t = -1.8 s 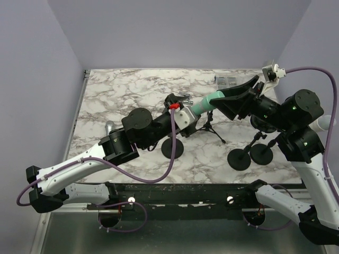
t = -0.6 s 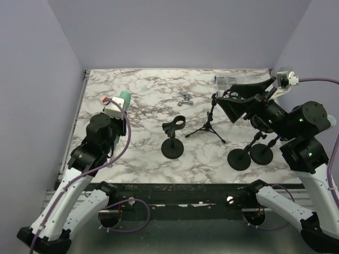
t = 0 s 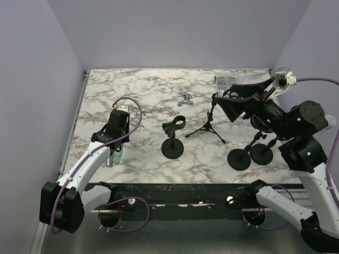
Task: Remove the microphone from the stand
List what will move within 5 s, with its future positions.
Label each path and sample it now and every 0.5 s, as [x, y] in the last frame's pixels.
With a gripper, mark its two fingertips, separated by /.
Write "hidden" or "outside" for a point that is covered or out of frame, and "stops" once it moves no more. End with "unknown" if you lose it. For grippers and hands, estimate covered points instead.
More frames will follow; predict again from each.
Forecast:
mint green microphone: [120, 140] [120, 141] [120, 141] [121, 143] [122, 147] stops
robot's left gripper: [119, 135]/[125, 135] [119, 138]/[124, 138] [119, 141]/[124, 141] [119, 142]/[125, 141] [119, 143]/[127, 142] [118, 134]/[131, 132] [125, 121]/[140, 122] [133, 104]/[146, 107] [136, 106]/[148, 109] stops
robot's right gripper: [218, 97]/[232, 85] [218, 96]/[233, 85] [218, 97]/[233, 86] [218, 97]/[233, 86] [217, 97]/[233, 87] [215, 95]/[231, 85] [204, 102]/[219, 93] [179, 118]/[196, 111] [196, 120]/[217, 119] [203, 119]/[216, 119] [208, 118]/[215, 118]

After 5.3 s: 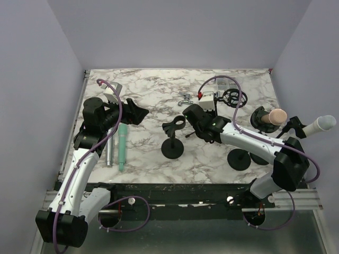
robot's left gripper: [135, 106]/[148, 110] [135, 106]/[148, 110] [136, 107]/[149, 111] [137, 108]/[149, 111] [137, 107]/[152, 113] [137, 107]/[152, 113] [137, 107]/[152, 113] stops
robot's right gripper: [208, 118]/[215, 118] [213, 116]/[215, 116] [213, 118]/[218, 117] [209, 114]/[218, 113] [212, 116]/[222, 116] [214, 116]/[219, 116] [214, 118]/[218, 117] [209, 115]/[216, 113] [203, 112]/[214, 109] [203, 100]/[214, 98] [204, 104]/[214, 102]

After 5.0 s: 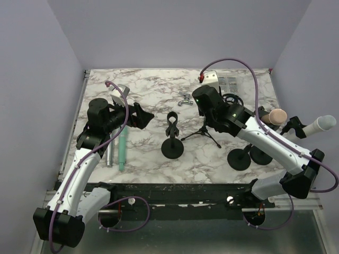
black tripod stand with shock mount: [211, 119] [211, 119] [211, 119] [211, 119] [211, 119] [213, 119] [215, 119] [218, 120] [217, 121] [215, 124] [215, 126]
robot's left gripper: [139, 108]/[154, 114] [140, 110]/[155, 116] [141, 111]/[156, 118] [141, 112]/[156, 119] stops
robot's right gripper: [204, 103]/[214, 102] [204, 105]/[213, 103] [203, 105]/[211, 104] [205, 130]/[211, 128] [200, 121]/[210, 119] [204, 123]/[211, 122] [207, 121]/[210, 121] [213, 122]/[216, 121] [209, 115]/[219, 113] [206, 107]/[223, 105] [209, 115]/[223, 115]

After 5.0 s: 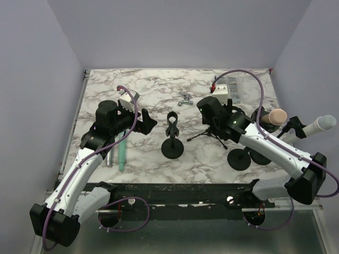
black tripod stand with shock mount: [215, 126] [215, 126] [213, 123] [204, 115] [194, 109] [191, 108] stops
small chrome faucet: [185, 100] [185, 100] [185, 100] [185, 100] [182, 96] stops
robot's right gripper: [209, 114]/[223, 114] [209, 120]/[220, 120] [208, 118]/[214, 118] [197, 110]/[202, 110] [184, 104]/[188, 104] [181, 103]/[192, 103] [188, 95]/[207, 92] [216, 89]/[238, 83] [265, 93]/[293, 91] [259, 110]/[286, 107] [269, 111]/[287, 110]

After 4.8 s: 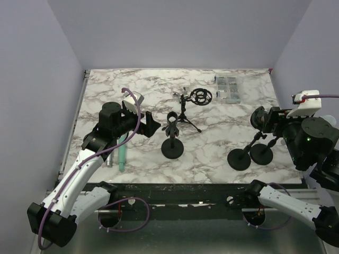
peach microphone: hidden [274, 117] [267, 105] [242, 109] [216, 125] [211, 132] [212, 133] [192, 135] [149, 126] [131, 127] [133, 139]
robot's left gripper: [145, 115]/[161, 124] [146, 116]/[161, 124] [146, 116]/[161, 124] [139, 113]/[155, 124] [169, 116]/[176, 140] [202, 117]/[213, 141] [210, 130]/[212, 137] [196, 139]/[199, 146] [136, 118]/[142, 119] [133, 136]/[139, 135] [132, 140]/[138, 139]
robot's right gripper: [266, 112]/[287, 111] [271, 108]/[287, 107] [282, 92]/[299, 92] [237, 102]/[250, 98] [213, 122]/[221, 114] [212, 131]/[218, 122] [213, 130]/[219, 121] [224, 126]/[238, 111] [225, 119]/[242, 108] stops

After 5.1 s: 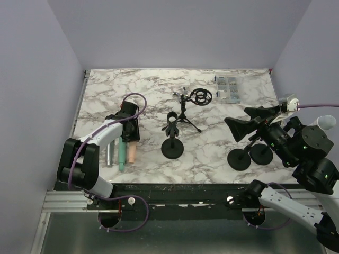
black round-base stand with shock mount: [253, 139] [253, 139] [253, 139] [253, 139] [253, 139] [253, 139] [253, 139] [253, 139] [253, 139] [252, 138] [243, 131]
robot's left gripper: [132, 140]/[137, 140] [132, 142]/[138, 141] [132, 142]/[137, 142] [130, 143]/[139, 142] [134, 133]/[143, 131] [130, 94]/[142, 93] [132, 103]/[144, 105] stops
robot's right gripper: [226, 117]/[244, 108] [230, 118]/[248, 108] [229, 118]/[248, 109] [230, 119]/[249, 110] [227, 120]/[247, 113] [224, 123]/[246, 124] [248, 122]/[271, 128] [250, 126]/[270, 132] [252, 127]/[270, 134] [256, 129]/[266, 133] [250, 125]/[259, 128]

